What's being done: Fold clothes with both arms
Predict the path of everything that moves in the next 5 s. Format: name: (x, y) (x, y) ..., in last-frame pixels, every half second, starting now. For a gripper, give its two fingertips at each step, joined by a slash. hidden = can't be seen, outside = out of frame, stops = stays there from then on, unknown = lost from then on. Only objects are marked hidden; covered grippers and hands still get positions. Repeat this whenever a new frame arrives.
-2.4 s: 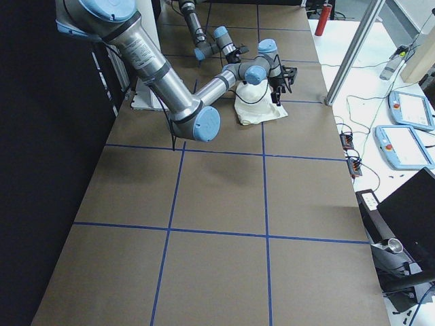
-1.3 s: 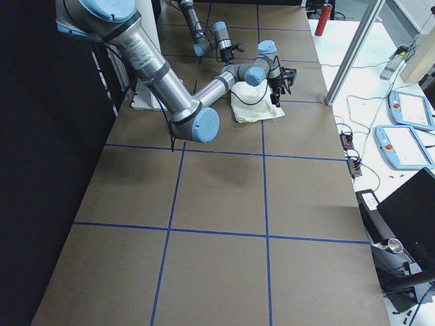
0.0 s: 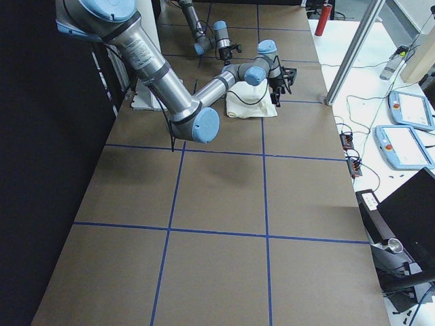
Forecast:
robot's left gripper: (231, 81)/(231, 81) (232, 81)/(232, 81) (236, 77)/(235, 76) (241, 75)/(240, 73) (243, 77)/(243, 75) (239, 79)/(239, 78) (236, 82)/(236, 81) (237, 80)/(237, 79) (244, 65)/(244, 66) (252, 40)/(249, 45) (258, 11)/(252, 18)
robot's right gripper: (283, 95)/(279, 107) (283, 95)/(279, 107) (283, 93)/(279, 105) (283, 93)/(278, 105) (283, 93)/(279, 105) (283, 93)/(279, 105) (283, 93)/(279, 105) (283, 93)/(279, 105) (284, 94)/(282, 107) (286, 101)/(289, 115) (285, 134)/(293, 150)

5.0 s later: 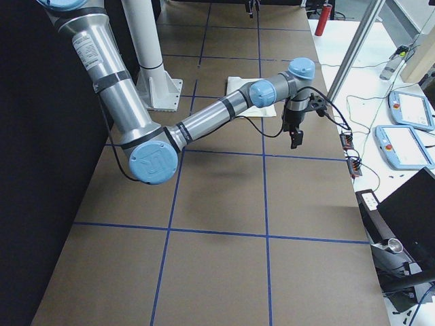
robot's left gripper: (258, 13)/(252, 19) outside outside outside stops
robot's right gripper: (286, 131)/(293, 147) (267, 174)/(272, 194) (242, 198)/(242, 221) (235, 203)/(233, 226) (234, 206)/(232, 229) (234, 206)/(232, 229) (235, 205)/(234, 228) stops

